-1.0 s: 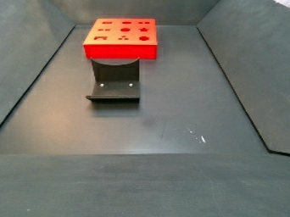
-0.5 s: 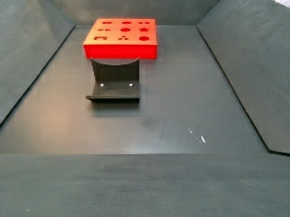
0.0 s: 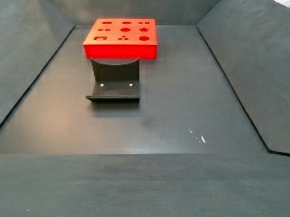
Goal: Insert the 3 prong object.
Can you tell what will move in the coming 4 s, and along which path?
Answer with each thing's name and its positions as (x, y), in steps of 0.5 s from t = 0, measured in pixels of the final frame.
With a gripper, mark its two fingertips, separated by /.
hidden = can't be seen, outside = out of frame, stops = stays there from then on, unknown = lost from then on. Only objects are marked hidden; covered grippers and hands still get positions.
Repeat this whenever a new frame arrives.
brown three-prong peg: hidden (125, 1) (122, 8) (117, 15) (117, 18) (120, 20) (122, 25) (122, 27) (121, 30)
robot gripper: outside outside (111, 8)/(128, 6) (108, 13)/(125, 12) (107, 17)/(124, 15) (111, 20)/(128, 18) (113, 25)/(130, 23) (113, 27)/(129, 27) (113, 30)/(129, 30)

